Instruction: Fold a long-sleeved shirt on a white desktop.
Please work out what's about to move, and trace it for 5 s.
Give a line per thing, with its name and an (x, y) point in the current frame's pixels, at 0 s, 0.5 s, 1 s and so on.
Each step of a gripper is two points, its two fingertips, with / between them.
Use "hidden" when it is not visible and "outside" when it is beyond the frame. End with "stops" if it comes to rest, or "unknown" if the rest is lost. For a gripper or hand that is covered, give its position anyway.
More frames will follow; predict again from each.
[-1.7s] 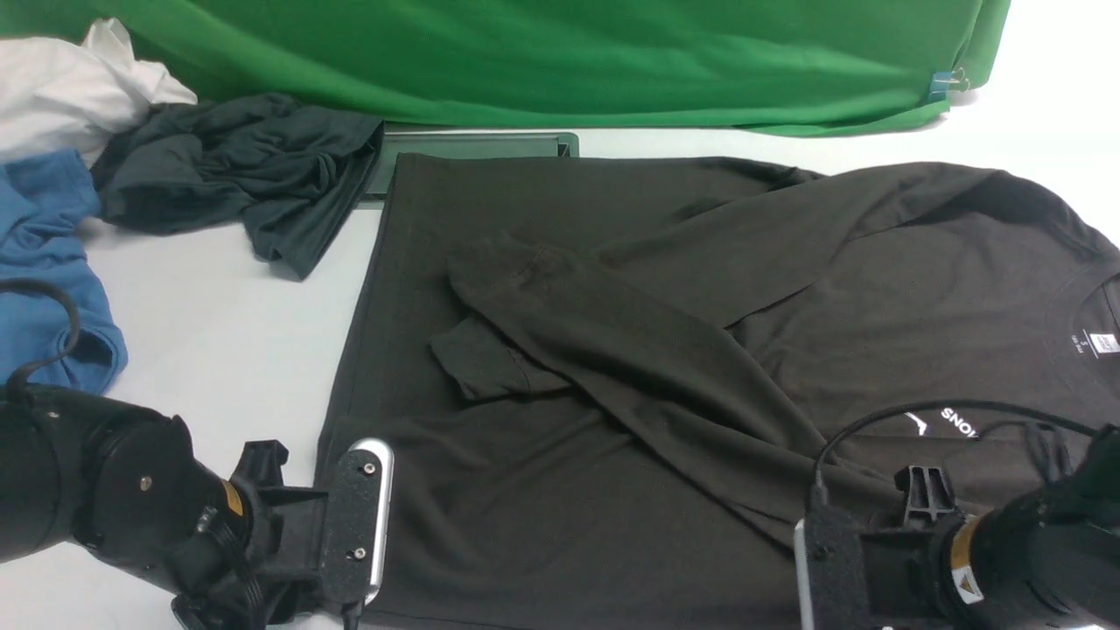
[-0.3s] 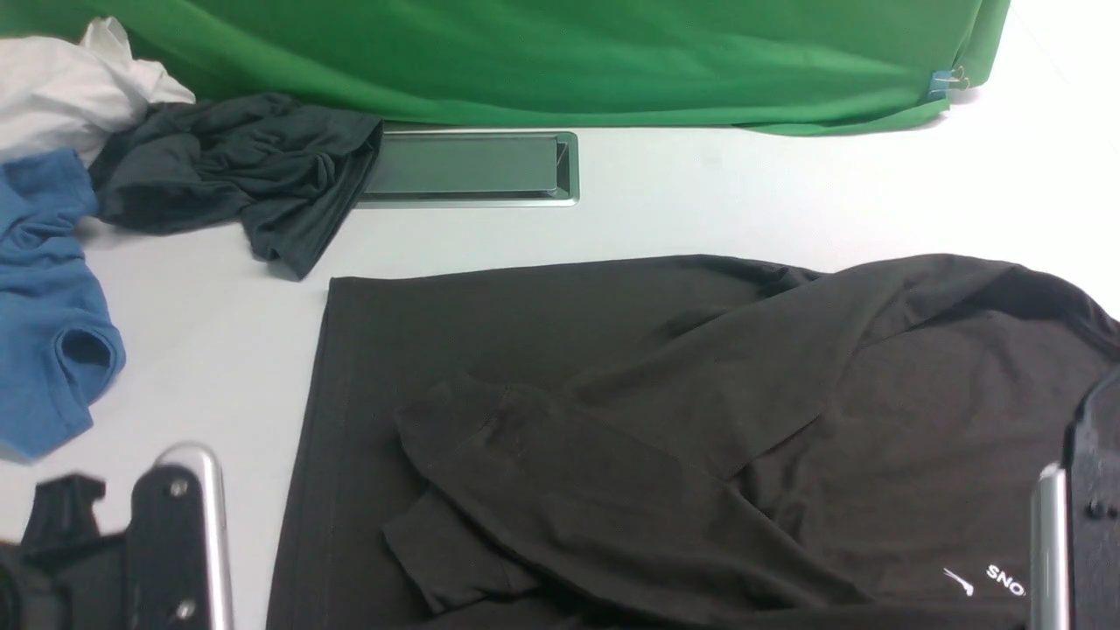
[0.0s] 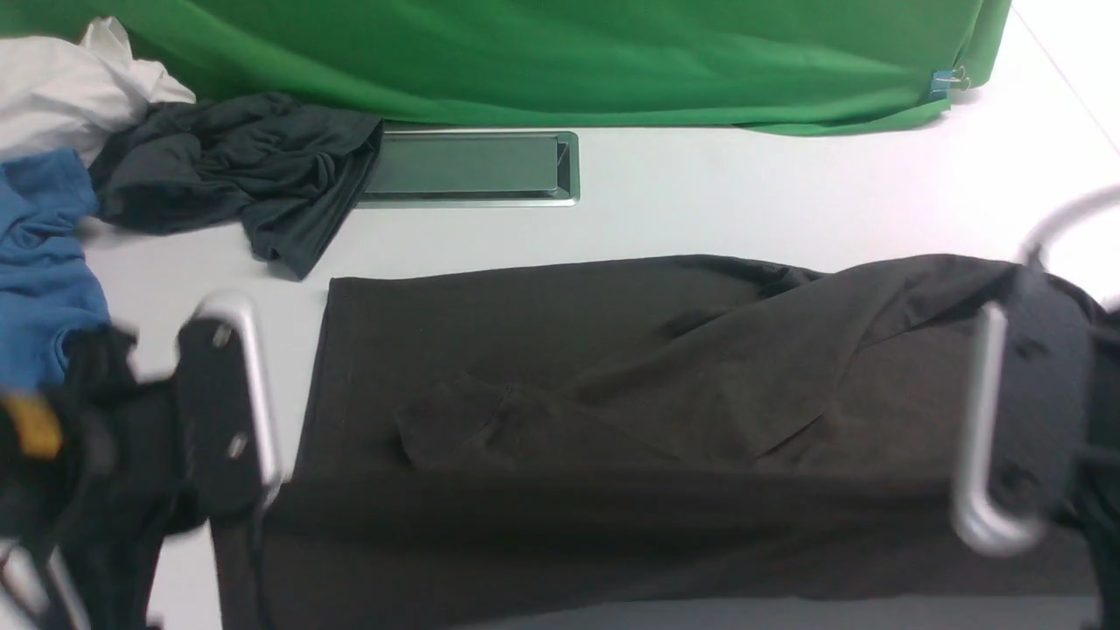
dark gray long-sleeved shirt: (697, 446) (698, 408) (700, 370) (700, 370) (700, 374) (701, 376) (707, 376) (651, 384) (647, 398) (753, 414) (805, 422)
robot's left gripper: (217, 493)/(217, 502) (264, 278)/(265, 284) (326, 232)/(328, 241) (305, 247)/(348, 306) (191, 327)/(284, 309) (252, 452)/(341, 431) (335, 495)/(386, 477) (259, 461)/(264, 459) (225, 227)/(229, 223) (963, 226)/(970, 226) (994, 460)/(1044, 490)
robot's right gripper: (1000, 503)/(1001, 493) (900, 250)/(902, 243) (791, 235)/(797, 222) (798, 163)/(862, 116) (909, 26)/outside (899, 141)/(975, 106) (894, 139)/(970, 104) (984, 90)/(1036, 69) outside outside outside

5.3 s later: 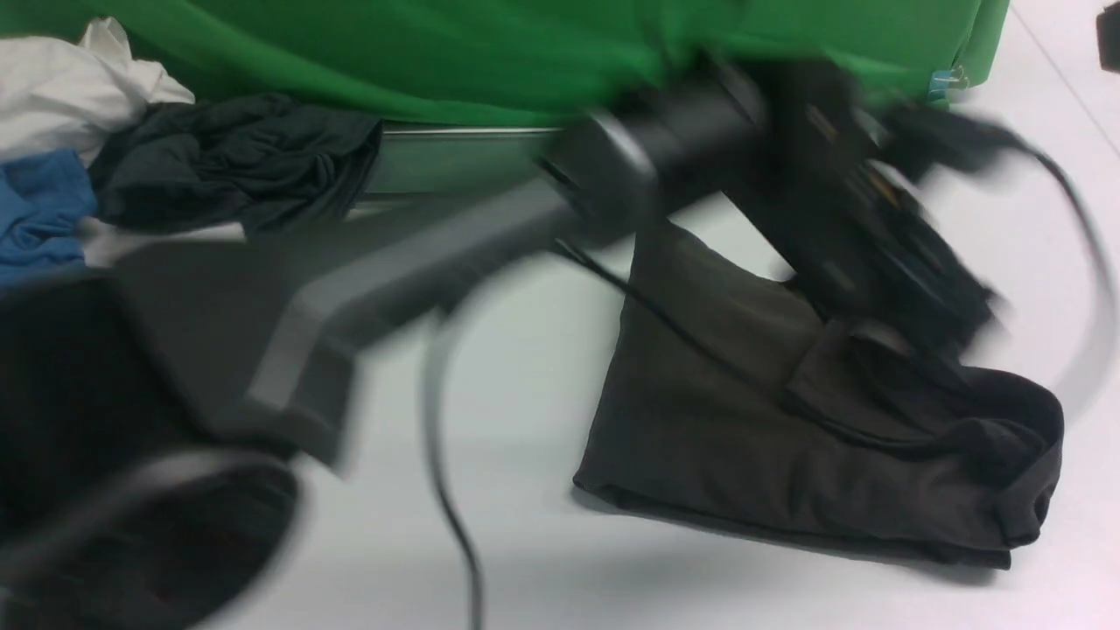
dark gray long-sleeved shirt: (805, 422) (805, 422) (805, 422) (805, 422) (829, 415) (829, 415) (829, 415) (829, 415) (771, 391) (675, 361) (637, 352)
robot's left gripper: (863, 303)/(956, 357) (552, 358)/(634, 373) (589, 375)/(667, 383) (607, 377)/(637, 381) (605, 405)/(606, 405) (599, 414)/(600, 414) (555, 399)/(557, 399) (657, 229)/(678, 231) (655, 344)/(676, 347) (503, 326)/(524, 327) (469, 262)/(497, 268)
robot's right gripper: (1113, 33)/outside (911, 337)/(972, 300) (775, 395)/(824, 366) (821, 374)/(824, 372) (994, 320)/(999, 318) (1086, 226)/outside (945, 320)/(955, 315) (928, 298)/(930, 297) (926, 298)/(931, 296) (920, 274)/(928, 271) (907, 159)/(927, 154)

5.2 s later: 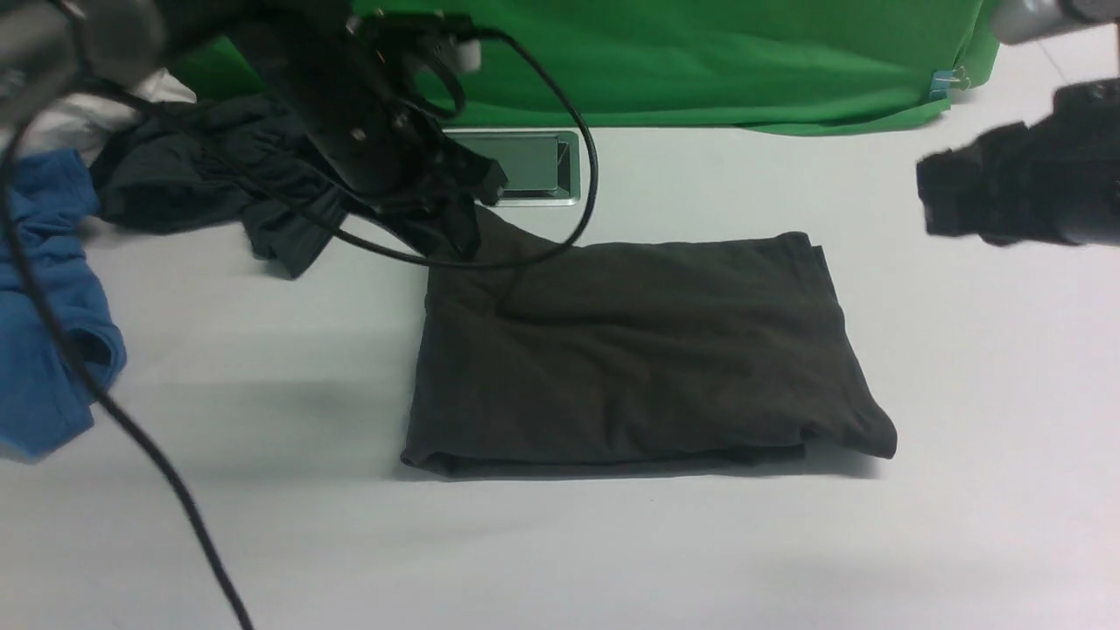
robot's left gripper: (435, 239)/(469, 247) (439, 246)/(477, 249) (295, 583)/(308, 590) outside outside outside (63, 521)/(71, 522) (73, 542)/(81, 543) stops
robot's right gripper: (925, 177)/(947, 172) (1097, 176)/outside outside outside outside outside outside outside outside outside outside

